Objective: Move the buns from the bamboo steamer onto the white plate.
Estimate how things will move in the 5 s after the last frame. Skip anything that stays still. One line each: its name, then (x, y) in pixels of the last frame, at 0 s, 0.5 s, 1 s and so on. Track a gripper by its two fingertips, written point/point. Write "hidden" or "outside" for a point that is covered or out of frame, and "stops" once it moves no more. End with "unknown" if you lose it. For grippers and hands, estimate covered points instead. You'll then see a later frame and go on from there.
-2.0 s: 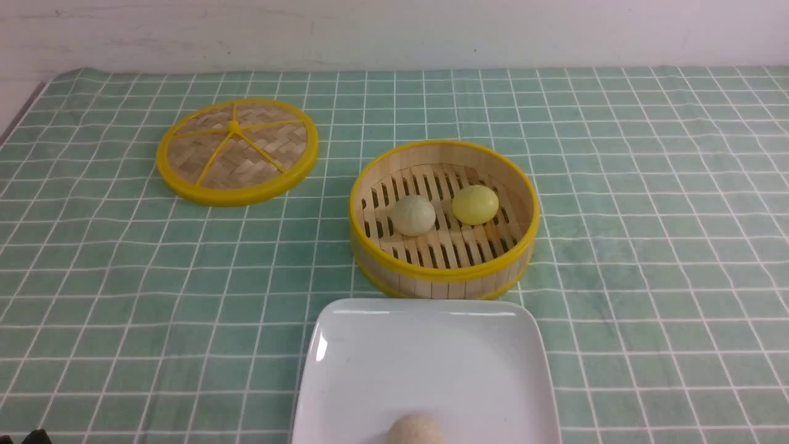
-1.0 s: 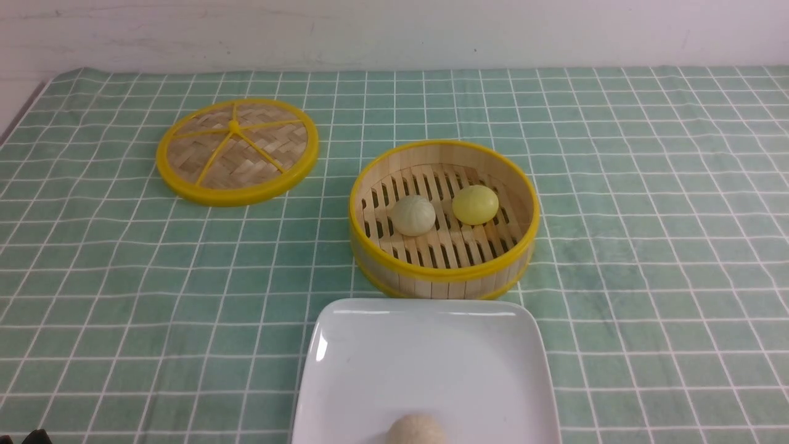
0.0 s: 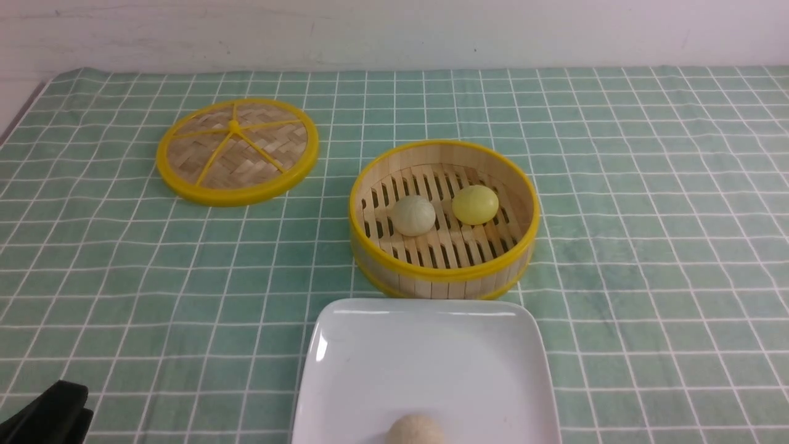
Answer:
yellow bun: (475, 205) (475, 205) (475, 205) (475, 205) (475, 205) (481, 206) (484, 264) (487, 337) (489, 396) stops
robot's left gripper: (72, 415)/(67, 394) outside outside outside outside outside/(187, 443) (183, 439)/(186, 438) (180, 430)/(185, 428) (180, 428)/(186, 426) (179, 395)/(185, 392) (273, 262)/(273, 262)
robot's right gripper: outside outside (664, 336)/(666, 336) (486, 232)/(488, 232) (474, 188)/(503, 182) (470, 207)/(479, 206) (535, 173)/(538, 172) (459, 405)/(467, 400) (494, 338)/(544, 312) (771, 292)/(774, 290) outside

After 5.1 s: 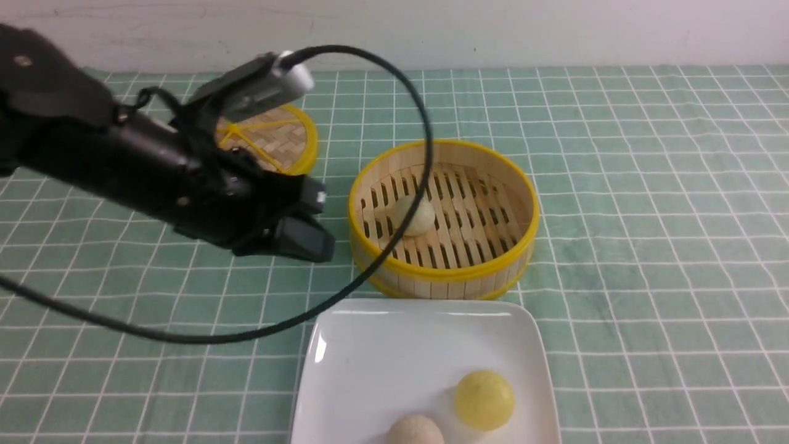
off-white bun: (413, 215) (413, 215) (392, 179) (371, 144) (350, 109) (405, 342) (420, 372) (430, 377) stops
robot's left gripper: (322, 250)/(322, 250) (416, 197)/(439, 199) (403, 210)/(434, 218) (410, 153)/(412, 154) (343, 97)/(347, 98) (407, 366)/(410, 367) (411, 362)/(440, 373) (427, 259)/(473, 275) (437, 259)/(441, 261) (433, 268)/(434, 268) (427, 275)/(429, 275)

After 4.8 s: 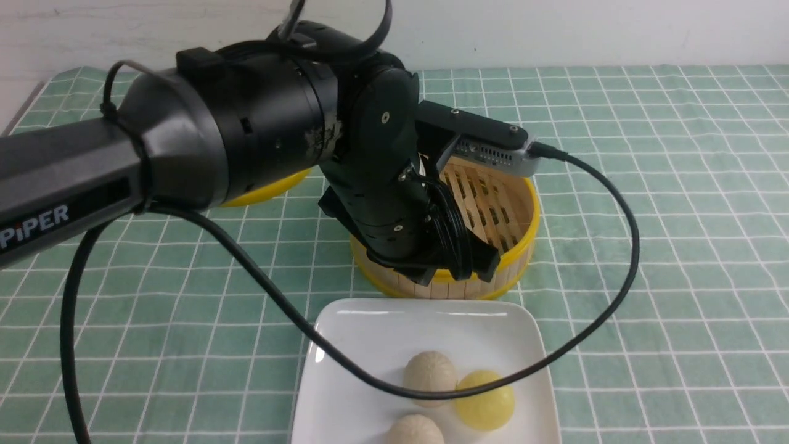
robot's left gripper: (429, 273)/(430, 273) (427, 274)/(430, 275) (380, 175)/(384, 177) (135, 55)/(141, 57) (27, 284)/(32, 284) (164, 319)/(168, 319) (153, 327)/(159, 327) (42, 367)/(51, 366) outside outside outside

